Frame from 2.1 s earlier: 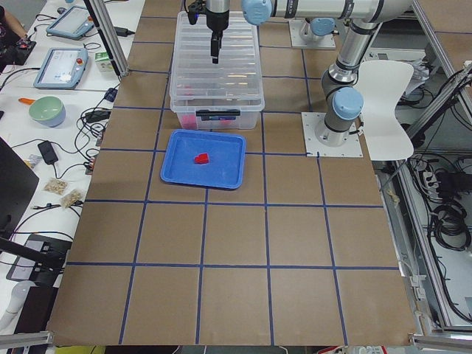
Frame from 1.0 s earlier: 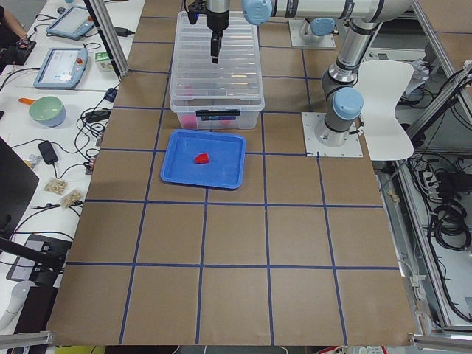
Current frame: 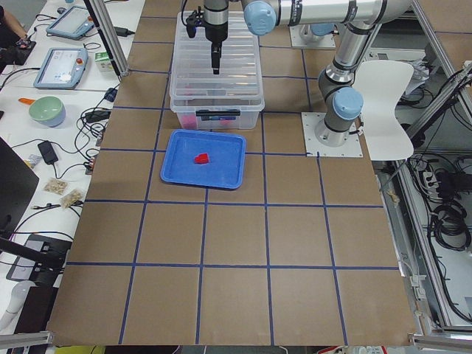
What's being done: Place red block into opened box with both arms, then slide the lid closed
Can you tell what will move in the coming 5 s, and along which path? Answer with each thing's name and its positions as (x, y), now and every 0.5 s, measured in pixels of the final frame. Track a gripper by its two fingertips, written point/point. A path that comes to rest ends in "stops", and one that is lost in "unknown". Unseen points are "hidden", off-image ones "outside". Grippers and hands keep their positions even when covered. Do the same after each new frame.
red block: (201, 159) (201, 159) (201, 159) (201, 159) (201, 159) (201, 159) (201, 159) (200, 158) (199, 158) (201, 138) (203, 115)
clear plastic box lid: (216, 55) (216, 52) (216, 49) (216, 44) (216, 38) (216, 33) stops
left gripper: (216, 74)/(216, 67) (213, 109)/(213, 102) (211, 144)/(209, 136) (211, 155)/(209, 148) (213, 160)/(210, 152) (213, 164)/(209, 156) (210, 167)/(206, 158) (206, 164)/(203, 157) (202, 161)/(199, 156) (203, 141)/(201, 135) (205, 118)/(203, 113)

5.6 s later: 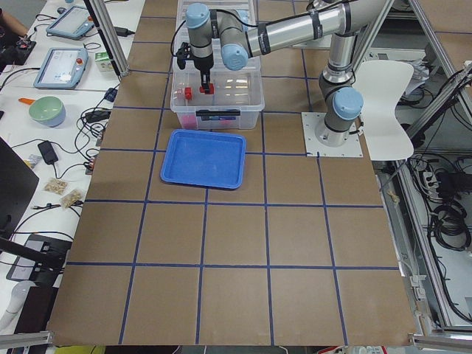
red block: (206, 89) (209, 95) (212, 100) (214, 103) hidden hidden hidden hidden hidden hidden hidden
left gripper: (206, 92)/(206, 87) (209, 97)/(209, 92) (212, 102)/(212, 97) (215, 106)/(214, 101) (216, 109)/(215, 103) (216, 108)/(216, 102) (214, 98)/(214, 92) (213, 88)/(212, 81) (211, 79)/(211, 72) (213, 74)/(212, 67) (215, 69)/(214, 62)

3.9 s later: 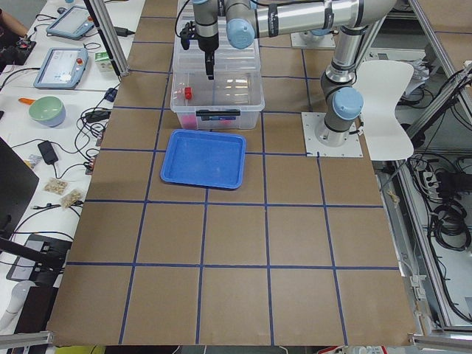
clear plastic box lid: (216, 32) (216, 32) (216, 32) (216, 32) (216, 32) (216, 32) (217, 36) (217, 42) (217, 47) (217, 49) (217, 51)
left gripper: (211, 80)/(210, 73) (213, 75)/(212, 68) (214, 70)/(214, 63) (216, 64)/(216, 58) stops

